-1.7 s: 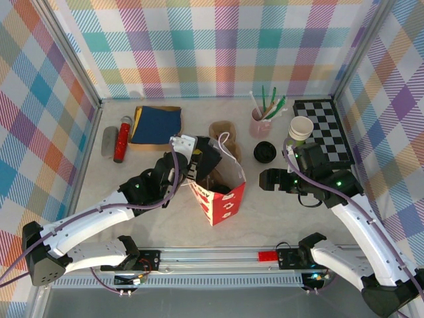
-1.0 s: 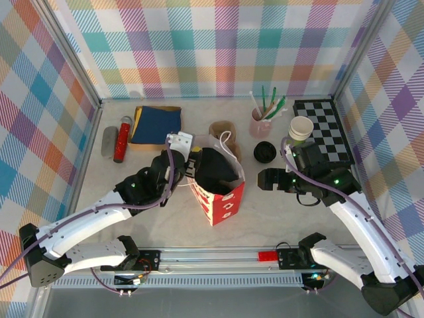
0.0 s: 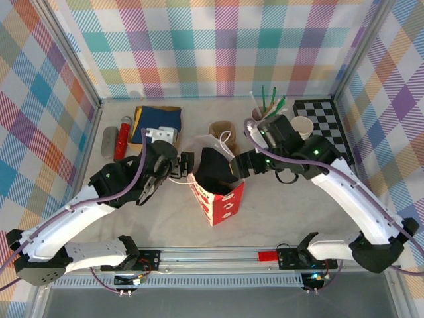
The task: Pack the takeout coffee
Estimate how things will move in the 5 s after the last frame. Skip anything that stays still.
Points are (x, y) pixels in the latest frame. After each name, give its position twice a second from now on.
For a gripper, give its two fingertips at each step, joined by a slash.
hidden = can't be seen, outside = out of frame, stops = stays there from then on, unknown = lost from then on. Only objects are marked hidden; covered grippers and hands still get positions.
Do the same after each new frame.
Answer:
black napkin: (215, 168) (215, 167) (216, 168) (215, 169) (215, 170) (215, 172) (215, 172) (211, 175) (206, 177) stops
red paper bag: (215, 179) (215, 179) (214, 179) (212, 177) (211, 177) (210, 176) (210, 176) (204, 175) (198, 176) stops
robot's left gripper: (162, 150)/(188, 154) (163, 160)/(182, 160) (172, 158)/(181, 157) (174, 149)/(180, 148) (172, 145)/(178, 145) (167, 144)/(179, 143) (167, 145)/(180, 143) (164, 140)/(180, 138) (157, 141)/(172, 139) (150, 142)/(170, 139) (131, 139)/(159, 134)
robot's right gripper: (235, 166)/(257, 157) (230, 162)/(244, 155) (235, 160)/(237, 158) (235, 162)/(236, 161) (233, 165)/(233, 165) (232, 166)/(234, 165) (232, 167)/(232, 166) (226, 167)/(231, 164) (223, 165)/(227, 163) (215, 158)/(220, 155) (208, 162)/(231, 146)

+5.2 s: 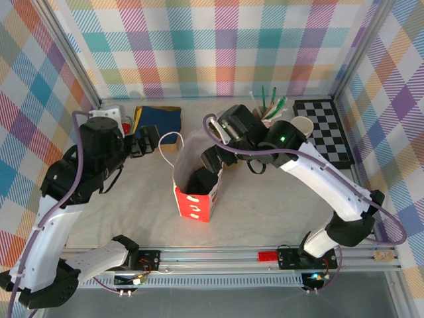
robot's left gripper: (121, 135)/(150, 130) (94, 145)/(126, 137) (98, 165)/(128, 156) (103, 168)/(132, 160) (107, 173)/(134, 166) (115, 181)/(140, 175) (120, 176)/(145, 170) (122, 166)/(146, 160) (123, 165)/(147, 159) (135, 160)/(158, 159) (131, 155)/(153, 152)
robot's right gripper: (208, 158)/(232, 142) (221, 151)/(246, 134) (247, 151)/(275, 136) (271, 156)/(300, 149) (275, 168)/(302, 163) (280, 181)/(304, 179) (283, 164)/(307, 164) (283, 156)/(307, 157) (279, 157)/(303, 156) (283, 148)/(306, 148) (282, 151)/(304, 152)

